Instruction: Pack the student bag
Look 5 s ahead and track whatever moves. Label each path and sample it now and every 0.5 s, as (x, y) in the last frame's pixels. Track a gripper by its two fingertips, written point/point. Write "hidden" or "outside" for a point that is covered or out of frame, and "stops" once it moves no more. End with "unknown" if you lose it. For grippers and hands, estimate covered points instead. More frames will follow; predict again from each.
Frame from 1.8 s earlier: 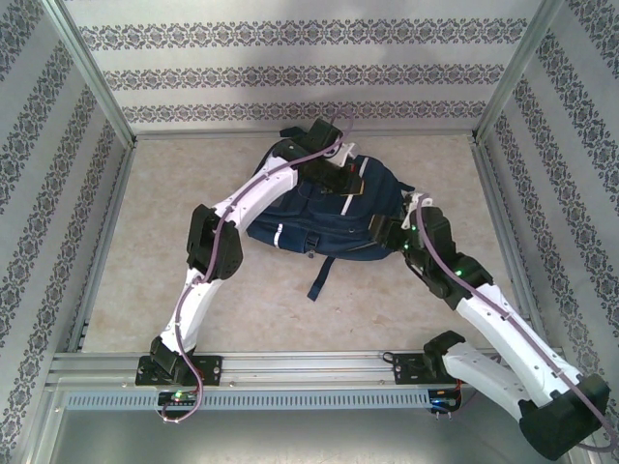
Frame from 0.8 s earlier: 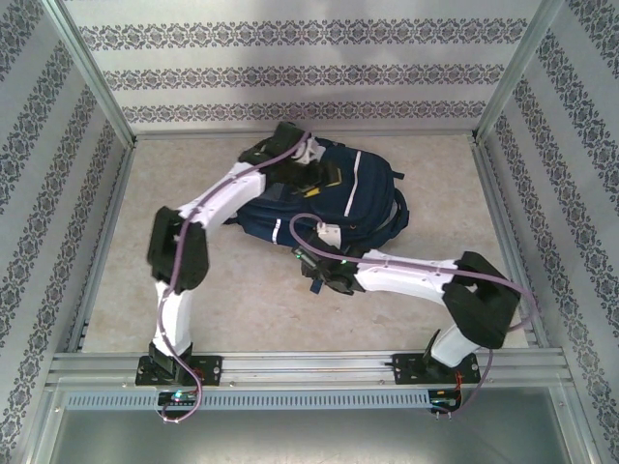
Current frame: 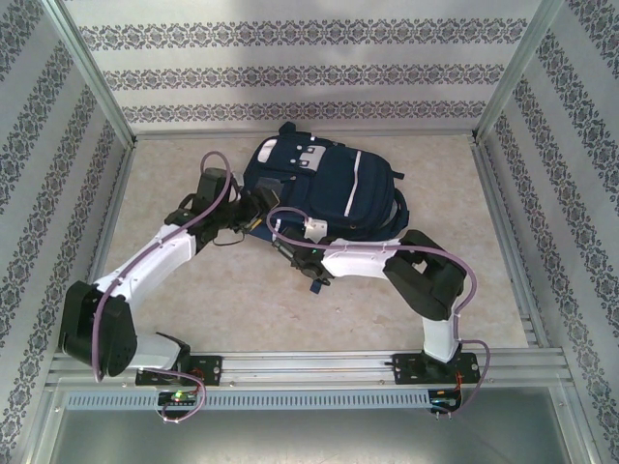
robot's left gripper: (263, 215)/(277, 202) (249, 241)/(267, 221) (259, 236)/(270, 222) (266, 225)/(266, 225) (265, 225)/(265, 225) (263, 225)/(264, 225) (261, 225)/(261, 224) (260, 208)/(263, 204) (235, 209)/(245, 190) (262, 237)/(270, 219) (275, 233)/(280, 222)
robot's right gripper: (303, 252)/(316, 254) (306, 246)/(311, 247) (307, 247)/(308, 247) (310, 249)/(311, 249) (325, 251)/(325, 251) (335, 253)/(336, 253) (358, 252)/(358, 252) (350, 256)/(351, 256) (296, 251)/(297, 251) (293, 254)/(294, 254) (292, 254)/(293, 254)

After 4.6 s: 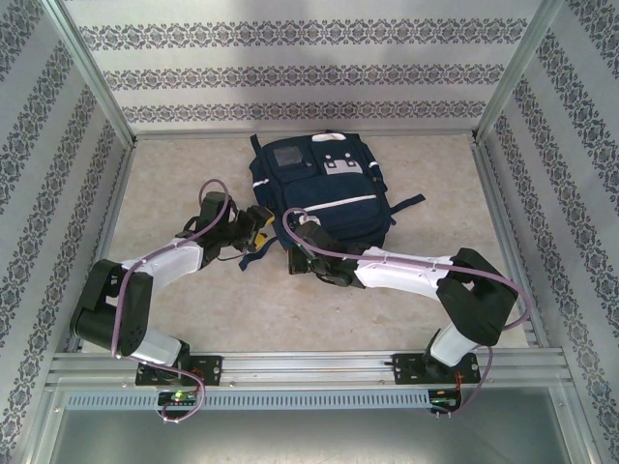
navy blue backpack: (323, 198) (323, 198) (323, 198) (323, 198) (323, 199) (323, 200) (317, 202) (309, 204) (303, 204) stops
robot's left gripper: (266, 235)/(273, 218) (277, 232)/(282, 222) (279, 226)/(280, 226) (279, 227)/(279, 226) (279, 225)/(279, 225) (278, 226)/(278, 226) (273, 224)/(273, 224) (229, 198)/(240, 176) (225, 263)/(236, 241) (236, 259)/(241, 250) (236, 255)/(236, 255)
robot's right gripper: (293, 254)/(294, 254) (292, 254)/(292, 254) (293, 255)/(294, 255) (304, 257)/(305, 257) (307, 257)/(308, 257) (330, 260)/(331, 260) (352, 258)/(353, 258) (306, 273)/(307, 273) (254, 263)/(255, 263) (251, 263)/(252, 263) (255, 267)/(256, 267)

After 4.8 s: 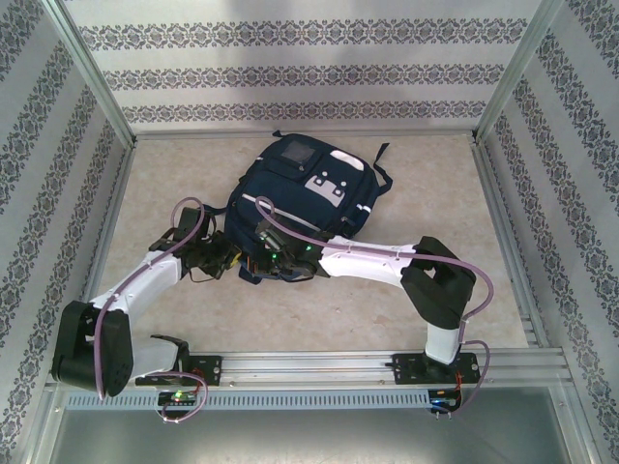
navy blue backpack: (300, 204) (300, 205) (300, 205) (299, 205) (299, 205) (300, 207) (306, 223) (309, 231) stops
robot's left gripper: (238, 255)/(238, 255) (235, 256)/(235, 255) (231, 254)/(232, 254) (229, 254)/(229, 254) (229, 253)/(229, 252) (232, 253)/(232, 253) (272, 287)/(272, 287) (272, 297)/(302, 300) (220, 200)/(257, 210) (189, 224)/(222, 226) (188, 220)/(220, 222)
robot's right gripper: (252, 266)/(253, 266) (266, 270)/(267, 270) (281, 273)/(282, 273) (304, 273)/(305, 273) (327, 266)/(328, 266) (320, 262)/(343, 258) (362, 241)/(392, 239) (376, 241)/(413, 240) (368, 227)/(406, 216) (418, 230)/(454, 232) (401, 218)/(433, 219)

